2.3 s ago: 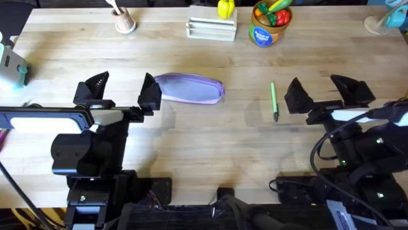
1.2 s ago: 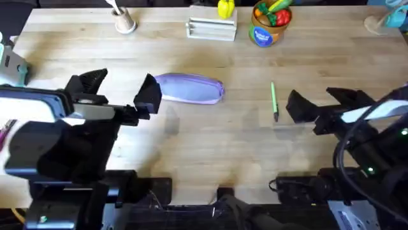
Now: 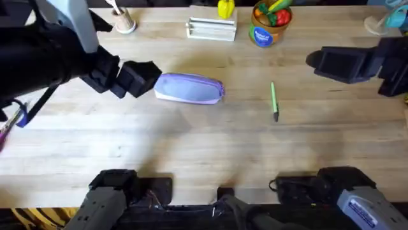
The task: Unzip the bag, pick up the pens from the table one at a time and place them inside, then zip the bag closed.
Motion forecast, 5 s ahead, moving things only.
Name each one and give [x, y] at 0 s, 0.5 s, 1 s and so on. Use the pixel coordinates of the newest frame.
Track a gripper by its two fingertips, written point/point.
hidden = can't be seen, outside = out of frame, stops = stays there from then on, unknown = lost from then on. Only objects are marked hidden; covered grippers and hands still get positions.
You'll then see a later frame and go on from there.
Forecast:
robot's left gripper: [115, 27]/[154, 59] [145, 41]/[160, 79] [149, 54]/[160, 86] [160, 64]/[163, 93] [166, 66]/[168, 93] [167, 79]/[167, 79] stops
robot's right gripper: [311, 54]/[346, 53] [308, 43]/[344, 39] [298, 48]/[331, 45] [298, 47]/[330, 45] [298, 46]/[330, 45] [298, 46]/[330, 45] [254, 66]/[279, 65] [218, 90]/[238, 80] [211, 95]/[227, 86] [215, 91]/[220, 88] [217, 90]/[218, 89]

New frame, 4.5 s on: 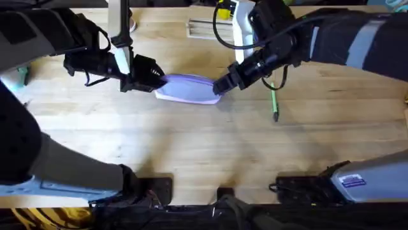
purple zippered pencil bag: [189, 89] [189, 89] [190, 86] [192, 84] [193, 82] [193, 77] [182, 69] [177, 69] [179, 74] [186, 81] [189, 84]
robot's right gripper: [215, 91]/[220, 88] [217, 90]/[218, 89] [219, 87]/[219, 86] [223, 77]/[223, 77] [222, 66]/[222, 66] [220, 59]/[220, 59] [187, 33]/[187, 33] [159, 45]/[159, 45] [174, 39]/[198, 34] [230, 57]/[253, 63] [229, 75]/[245, 58]

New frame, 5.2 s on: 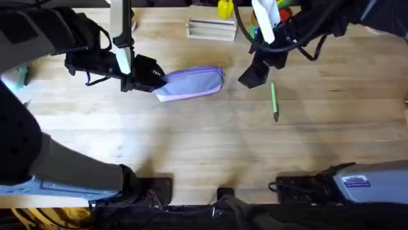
robot's right gripper: [238, 77]/[249, 52] [240, 76]/[244, 47] [232, 86]/[229, 60] [226, 88]/[221, 60] [223, 85]/[220, 70] [222, 77]/[222, 77] [223, 72]/[223, 72] [223, 60]/[223, 60] [224, 55]/[224, 55] [230, 68]/[226, 33] [232, 71]/[228, 36]

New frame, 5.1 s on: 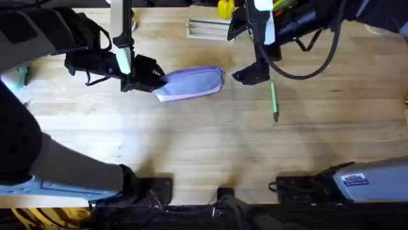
robot's right gripper: [232, 74]/[227, 41] [226, 87]/[221, 62] [224, 84]/[221, 69] [221, 77]/[220, 69] [221, 73]/[221, 73] [221, 71]/[221, 71] [222, 58]/[222, 58] [227, 76]/[222, 43] [230, 81]/[230, 53] [225, 80]/[230, 55] [223, 81]/[226, 56]

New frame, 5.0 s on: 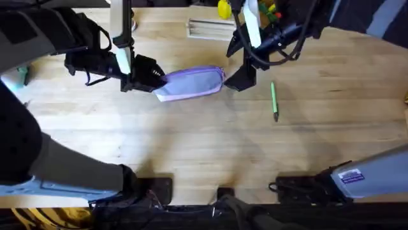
robot's right gripper: [223, 81]/[226, 56] [219, 88]/[221, 66] [220, 76]/[220, 76] [222, 73]/[222, 73] [218, 68]/[218, 68] [216, 67]/[216, 67] [202, 63]/[202, 63] [171, 62]/[171, 61] [146, 76]/[146, 76] [149, 70]/[154, 59] [178, 64]/[190, 63]

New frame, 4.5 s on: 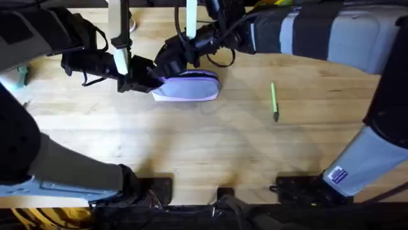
robot's left gripper: [165, 80]/[165, 80] [165, 74]/[166, 87] [162, 67]/[165, 94] [124, 51]/[136, 82] stops
robot's right gripper: [149, 70]/[154, 59] [178, 64]/[190, 63] [184, 42]/[200, 34] [183, 73]/[190, 42] [182, 73]/[185, 45] [186, 68]/[186, 68] [186, 72]/[186, 72] [185, 89]/[185, 89] [181, 103]/[185, 81] [184, 100]/[189, 77] [198, 74]/[204, 40]

